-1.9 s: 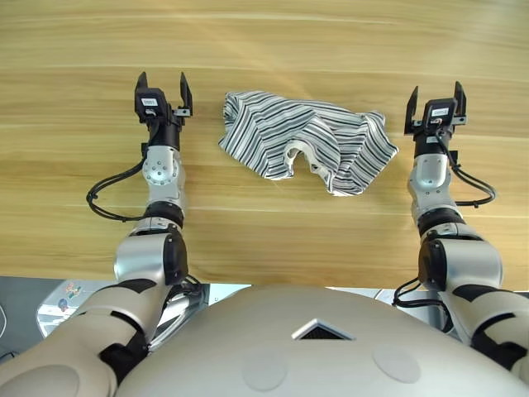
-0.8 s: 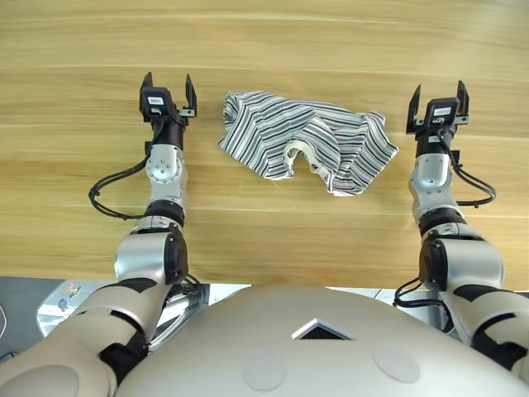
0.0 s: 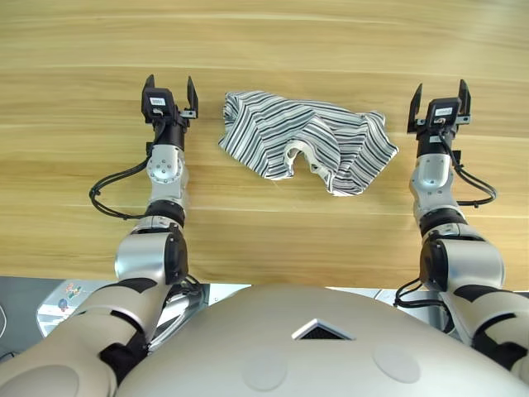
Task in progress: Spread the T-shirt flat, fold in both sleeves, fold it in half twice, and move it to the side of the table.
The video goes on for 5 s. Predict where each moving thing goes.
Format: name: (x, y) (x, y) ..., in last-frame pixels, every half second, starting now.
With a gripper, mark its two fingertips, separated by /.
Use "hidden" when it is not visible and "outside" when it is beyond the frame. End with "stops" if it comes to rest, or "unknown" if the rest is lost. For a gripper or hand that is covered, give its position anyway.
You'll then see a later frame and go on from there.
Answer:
striped T-shirt: (308, 136) (308, 136) (308, 136) (308, 136) (308, 136) (307, 137) (307, 137) (306, 137) (303, 141) (296, 151) (289, 162)
left gripper: (152, 74)/(189, 76) (150, 48)/(193, 55) (215, 109)/(239, 145) (240, 160)/(241, 192) (257, 146)/(257, 176) (261, 146)/(259, 174) (262, 145)/(259, 166) (260, 142)/(256, 153) (245, 142)/(243, 148) (213, 144)/(213, 149) (181, 147)/(183, 150)
right gripper: (422, 83)/(462, 79) (427, 78)/(470, 74) (392, 140)/(426, 110) (355, 201)/(368, 173) (365, 187)/(381, 158) (357, 188)/(367, 165) (353, 184)/(356, 171) (354, 177)/(353, 173) (360, 169)/(359, 166) (379, 153)/(378, 149) (398, 136)/(398, 131)

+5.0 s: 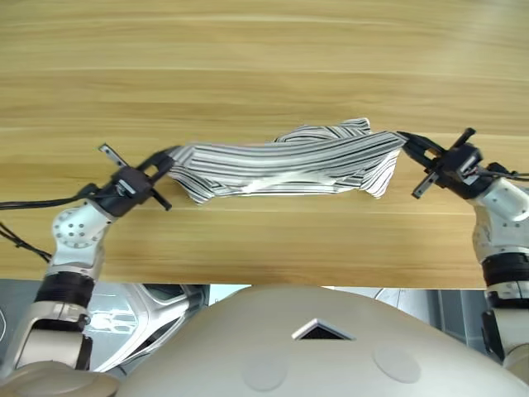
striped T-shirt: (289, 162) (287, 141) (286, 120) (285, 115) (286, 114) (289, 121) (295, 134) (298, 139) stops
left gripper: (181, 147)/(183, 150) (186, 146)/(188, 149) (190, 144)/(192, 148) (163, 125)/(177, 130) (128, 101)/(156, 108) (110, 86)/(143, 90) (104, 77)/(135, 74) (80, 79)/(121, 85) (187, 173)/(198, 196) (185, 151)/(198, 175) (196, 149)/(203, 166)
right gripper: (398, 136)/(398, 131) (386, 154)/(386, 150) (374, 172)/(375, 168) (356, 154)/(362, 145) (337, 127)/(349, 113) (315, 125)/(327, 110) (291, 140)/(299, 125) (310, 64)/(334, 47) (503, 0)/(527, 0) (527, 13)/(527, 17) (521, 20)/(527, 23)

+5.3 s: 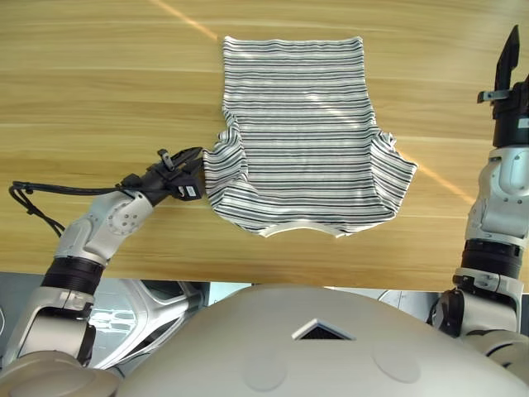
left gripper: (203, 148)/(207, 160) (200, 145)/(204, 157) (197, 141)/(202, 155) (191, 144)/(194, 158) (193, 154)/(194, 167) (202, 151)/(204, 166) (207, 153)/(208, 163) (206, 155)/(206, 160) (205, 162)/(204, 166) (218, 170)/(217, 174) (239, 168)/(239, 173)
right gripper: (517, 25)/(527, 26) (514, 31)/(527, 32) (512, 38)/(527, 37) (509, 40)/(527, 38) (498, 38)/(524, 35) (494, 39)/(521, 35) (493, 42)/(519, 38) (490, 45)/(516, 42) (488, 47)/(513, 44) (480, 52)/(504, 49) (467, 60)/(491, 57)

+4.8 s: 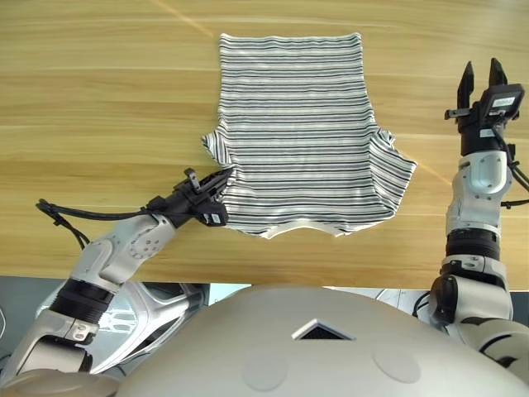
left gripper: (233, 169)/(232, 172) (248, 167)/(249, 173) (241, 172)/(245, 183) (171, 96)/(187, 104) (159, 88)/(177, 95) (165, 94)/(183, 101) (172, 99)/(189, 106) (179, 106)/(195, 113) (192, 113)/(207, 120) (211, 132)/(222, 141) (230, 152)/(236, 162)
right gripper: (469, 60)/(493, 58) (464, 60)/(487, 57) (462, 66)/(485, 62) (415, 168)/(426, 157) (402, 172)/(406, 156) (406, 160)/(408, 149) (398, 155)/(398, 150) (355, 172)/(354, 167) (349, 171)/(344, 159) (360, 172)/(361, 159) (371, 173)/(378, 159)

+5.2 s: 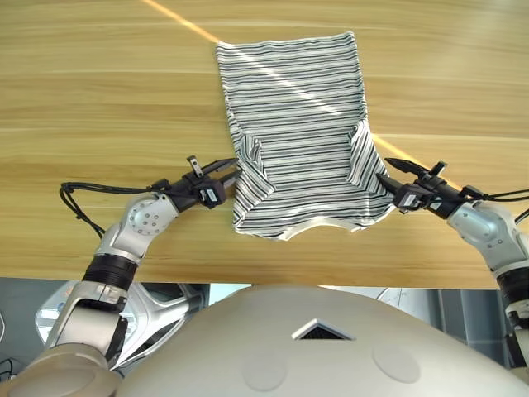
left gripper: (238, 160)/(242, 170) (234, 176)/(237, 187) (229, 192)/(232, 203) (225, 208)/(226, 219) (227, 202)/(229, 214) (228, 194)/(230, 208) (229, 199)/(232, 224) (232, 204)/(233, 220) (234, 209)/(234, 217) (235, 210)/(234, 214) (228, 192)/(227, 196)
right gripper: (376, 174)/(384, 159) (378, 185)/(382, 169) (380, 197)/(380, 179) (382, 208)/(378, 189) (385, 202)/(378, 185) (386, 202)/(381, 186) (385, 201)/(381, 185) (379, 205)/(376, 193) (373, 209)/(371, 202) (371, 205)/(369, 201) (371, 181)/(370, 177)

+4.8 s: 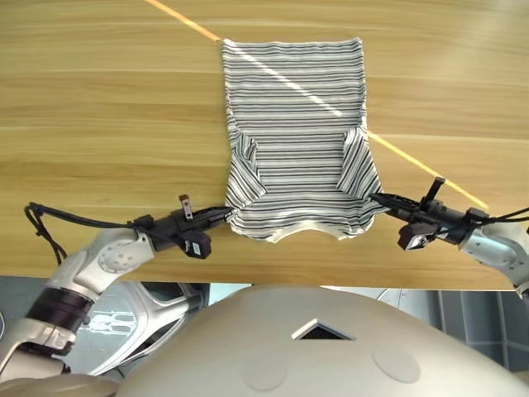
striped T-shirt: (298, 141) (293, 132) (289, 123) (290, 112) (299, 108) (319, 102) (319, 102) (312, 110) (294, 140) (295, 166) (294, 153)
left gripper: (234, 208)/(232, 213) (216, 158)/(217, 162) (201, 110)/(206, 115) (193, 72)/(205, 79) (153, 57)/(189, 68) (203, 69)/(247, 99) (221, 36)/(256, 83) (227, 74)/(256, 118) (213, 135)/(252, 169) (244, 160)/(281, 188) (269, 123)/(289, 164)
right gripper: (371, 199)/(369, 195) (372, 144)/(372, 139) (371, 95)/(375, 87) (367, 67)/(379, 48) (377, 61)/(409, 46) (372, 58)/(407, 54) (360, 42)/(397, 35) (388, 20)/(428, 17) (371, 76)/(408, 68) (332, 158)/(360, 137) (307, 155)/(332, 136)

